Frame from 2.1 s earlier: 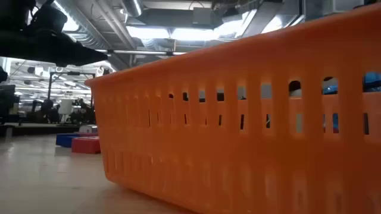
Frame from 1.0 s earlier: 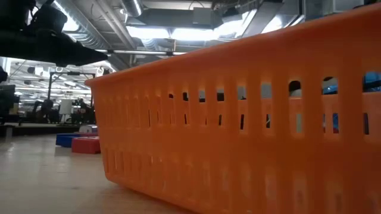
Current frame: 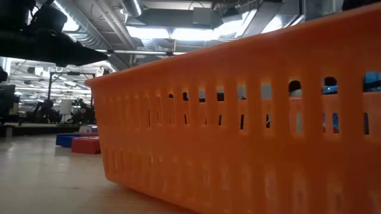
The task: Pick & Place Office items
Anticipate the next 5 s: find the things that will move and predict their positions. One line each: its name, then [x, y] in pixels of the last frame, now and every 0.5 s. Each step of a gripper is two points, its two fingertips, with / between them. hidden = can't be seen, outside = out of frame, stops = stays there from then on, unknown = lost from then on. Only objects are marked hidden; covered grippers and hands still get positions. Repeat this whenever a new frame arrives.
robot's left gripper: [108, 58]/[104, 57] [108, 55]/[106, 62] [105, 29]/[98, 29] outside outside outside [177, 15]/[176, 10] [184, 18]/[178, 11] [145, 77]/[139, 73] [150, 100]/[145, 100] [135, 117]/[127, 117]
robot's right gripper: [297, 36]/[295, 57] [298, 39]/[295, 59] [295, 48]/[294, 68] [297, 35]/[295, 55] [264, 13]/[270, 29] [238, 6]/[248, 15] [247, 5]/[256, 14] outside/[244, 5] [237, 8]/[245, 19] [234, 7]/[242, 18] [234, 8]/[241, 19]

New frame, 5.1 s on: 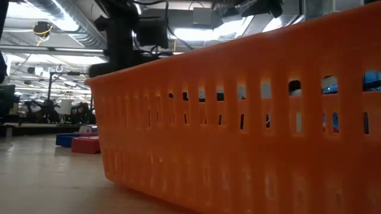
orange plastic basket: [253, 119] [253, 119] [253, 119] [253, 119] [253, 119] [253, 119] [253, 119] [253, 119] [253, 119] [245, 123] [228, 131]
small lavender box: hidden hidden hidden hidden hidden hidden [187, 23] [189, 46] [194, 90] [193, 125] [186, 138]
robot's left gripper: [131, 119]/[120, 119] [144, 116]/[121, 122] [134, 124]/[109, 130] [139, 135]/[114, 140] [132, 145]/[112, 149] [139, 129]/[133, 129] [196, 51]/[193, 43] [223, 9]/outside [251, 32]/[238, 14] [225, 141]/[210, 139] [234, 81]/[207, 67]
robot's right gripper: [234, 8]/[241, 19] [233, 6]/[240, 18] [231, 2]/[238, 15] outside/[236, 13] outside/[234, 12] outside/[232, 7] outside/[232, 6] outside/[233, 9] stops

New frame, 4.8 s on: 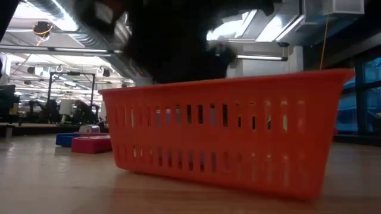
robot's left gripper: [224, 115]/[198, 112] [224, 31]/[218, 22] [166, 91]/[150, 93] [172, 105]/[151, 110] [161, 111]/[138, 117] [174, 105]/[160, 111] [174, 103]/[171, 99] [174, 128]/[164, 131] [174, 121]/[168, 123] [169, 131]/[166, 132] [167, 143]/[165, 144]
robot's right gripper: outside/[234, 12] outside/[231, 6] outside/[231, 5] outside/[229, 1] outside/[230, 2] stops

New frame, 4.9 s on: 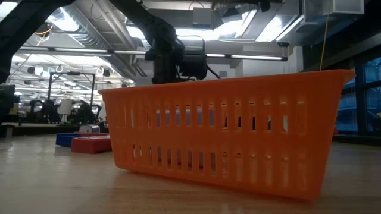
orange plastic basket: [228, 131] [228, 131] [228, 131] [228, 131] [222, 122] [224, 111] [227, 128] stops
small lavender box: [186, 138] [186, 138] [186, 138] [186, 138] [182, 127] [192, 114] [195, 136] stops
robot's left gripper: [167, 143]/[165, 143] [169, 140]/[167, 140] [195, 66]/[193, 60] [224, 43]/[216, 32] [228, 63]/[213, 48] [222, 144]/[203, 136] [243, 84]/[227, 71] [204, 38]/[205, 36] [179, 34]/[182, 33] [166, 41]/[168, 41] [164, 37]/[164, 36]
robot's right gripper: outside/[231, 4] outside/[232, 5] outside/[231, 4] outside/[230, 3] outside/[230, 3] outside/[230, 3] outside/[230, 1] [233, 18]/[240, 28] [243, 64]/[252, 74] [233, 79]/[256, 89] [212, 102]/[238, 108]

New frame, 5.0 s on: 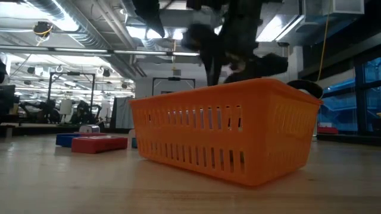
small green and white box: hidden hidden hidden hidden hidden hidden [173, 51] [193, 15] [238, 57] [245, 120] [241, 133]
robot's left gripper: [164, 37]/[164, 36] [163, 39]/[162, 37] [162, 39]/[162, 37] [162, 39]/[162, 37] [162, 40]/[161, 37] [161, 40]/[160, 38] [156, 44]/[156, 43] [150, 42]/[151, 40] stops
robot's right gripper: [212, 102]/[238, 108] [219, 117]/[245, 120] [213, 133]/[238, 135] [212, 140]/[237, 142] [220, 152]/[247, 153] [228, 152]/[241, 152] [177, 104]/[188, 110] outside/[172, 20] [223, 68]/[240, 88] [256, 80]/[280, 109] [216, 73]/[247, 104]

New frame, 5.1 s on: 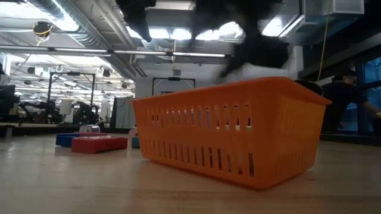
small lavender box: hidden hidden hidden hidden hidden hidden hidden hidden hidden [227, 50] [229, 64]
robot's left gripper: [150, 42]/[151, 40] [149, 43]/[150, 40] [147, 58]/[146, 55] [147, 58]/[147, 56] [147, 58]/[147, 56] [145, 59]/[144, 56] stops
robot's right gripper: [181, 61]/[208, 86] [205, 86]/[221, 93] [241, 100]/[265, 104] [244, 153]/[272, 151] [220, 121]/[251, 125] [230, 140]/[262, 138] [230, 150]/[261, 147] [235, 153]/[254, 151] [235, 146]/[253, 145] [204, 64]/[223, 73] [212, 79]/[245, 95]

